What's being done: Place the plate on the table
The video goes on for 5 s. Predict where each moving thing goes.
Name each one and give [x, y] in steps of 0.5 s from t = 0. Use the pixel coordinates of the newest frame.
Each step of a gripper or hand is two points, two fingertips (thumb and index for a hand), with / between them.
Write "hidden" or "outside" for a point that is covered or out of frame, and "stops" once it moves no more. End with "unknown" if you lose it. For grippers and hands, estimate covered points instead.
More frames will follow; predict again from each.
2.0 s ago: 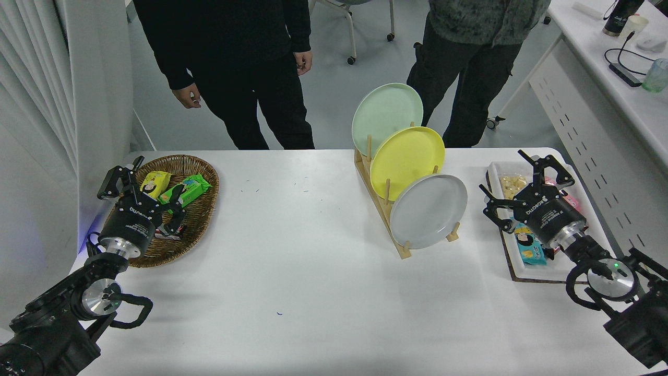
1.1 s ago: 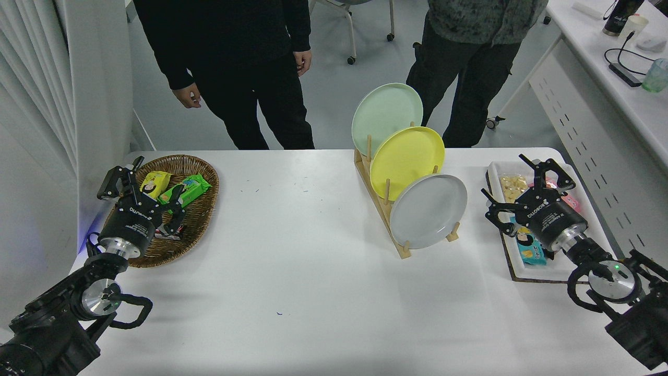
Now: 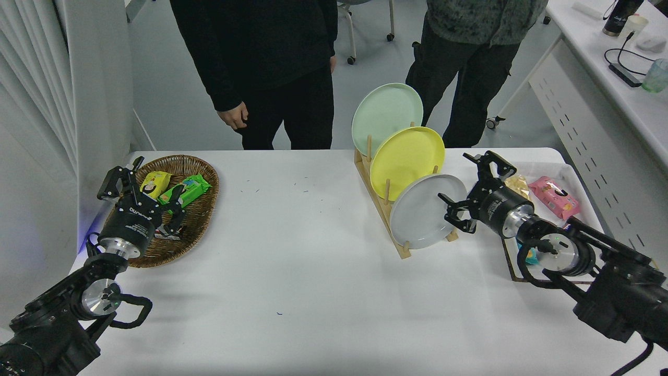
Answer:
human hand on the left: [246, 118]/[244, 126] [305, 120]/[304, 129] [262, 145]/[257, 150] stops
human hand on the right: [332, 66]/[332, 72] [353, 74]/[352, 81] [354, 84]/[351, 93] stops
robot's right gripper: [470, 153]/[446, 189] [449, 149]/[430, 186] [453, 154]/[437, 191] [452, 156]/[440, 193] [446, 155]/[437, 184] [439, 160]/[432, 181] [437, 162]/[432, 179] [435, 164]/[431, 176] [433, 167]/[430, 175] [432, 167]/[431, 173] [438, 163]/[437, 167]

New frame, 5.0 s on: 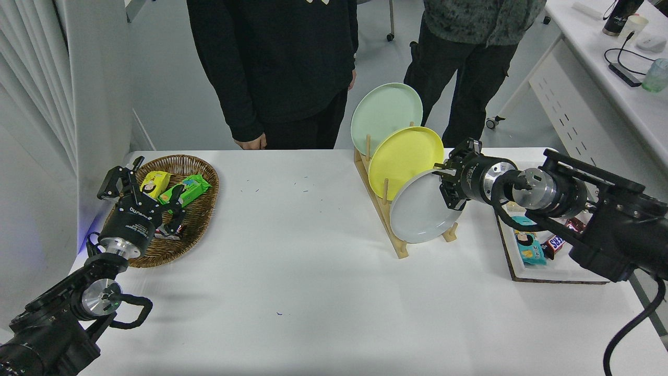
gray plate: [428, 206] [421, 200] [438, 193] [461, 176] [483, 150] [486, 144] [468, 151] [434, 181] [418, 206] [404, 228] [400, 264]
robot's right gripper: [438, 163]/[437, 167] [441, 160]/[441, 160] [460, 151]/[460, 151] [482, 133]/[482, 133] [498, 108]/[498, 108] [513, 96]/[513, 96] [497, 101]/[497, 101] [466, 137]/[466, 137] [461, 175]/[461, 175] [447, 201]/[447, 201] [447, 242]/[447, 242]

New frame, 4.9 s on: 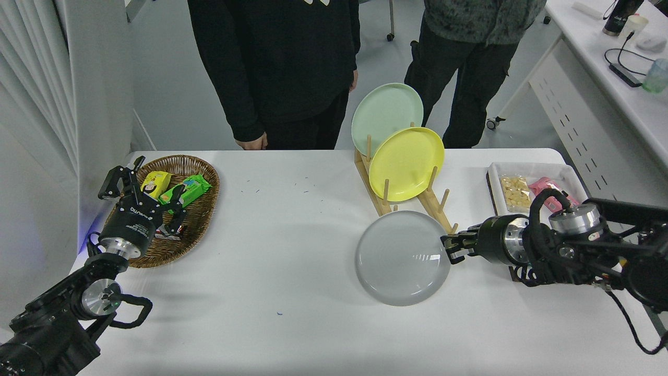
gray plate: [403, 258] [387, 287] [372, 306] [363, 314] [355, 314] [346, 314] [365, 323] stops
human hand on the left: [266, 144]/[262, 150] [267, 145]/[263, 150] [268, 146]/[264, 151] [279, 145]/[274, 151] [304, 144]/[292, 165] [281, 10]/[351, 66] [300, 134]/[294, 141] [293, 143]/[283, 148] [286, 139]/[279, 146] [279, 142]/[271, 148] [276, 143]/[269, 149]
robot's right gripper: [449, 231]/[449, 231] [440, 292]/[440, 292] [423, 307]/[423, 307] [411, 323]/[411, 323] [399, 324]/[399, 324] [390, 326]/[390, 326] [407, 331]/[407, 331] [438, 330]/[402, 327] [465, 295]/[428, 296] [502, 218]/[463, 231] [507, 128]/[476, 166]

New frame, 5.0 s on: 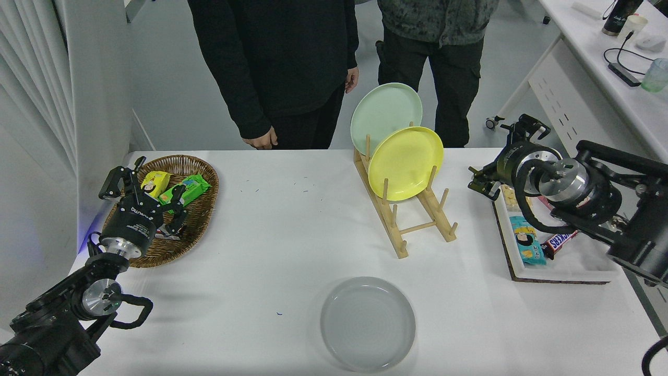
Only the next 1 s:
robot's right gripper: [506, 127]/[476, 165] [485, 87]/[469, 132] [487, 106]/[456, 146]

